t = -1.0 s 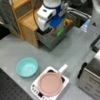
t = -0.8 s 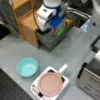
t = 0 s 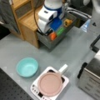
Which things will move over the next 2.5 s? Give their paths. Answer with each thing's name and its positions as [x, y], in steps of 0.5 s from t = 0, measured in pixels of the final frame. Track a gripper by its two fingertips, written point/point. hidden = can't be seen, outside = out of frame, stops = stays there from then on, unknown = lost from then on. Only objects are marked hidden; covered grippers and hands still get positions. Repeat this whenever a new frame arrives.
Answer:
gripper: [48, 33]/[55, 26] [47, 34]/[56, 27] [47, 36]/[59, 33] [46, 39]/[60, 40] [47, 41]/[60, 47] [48, 44]/[60, 51]

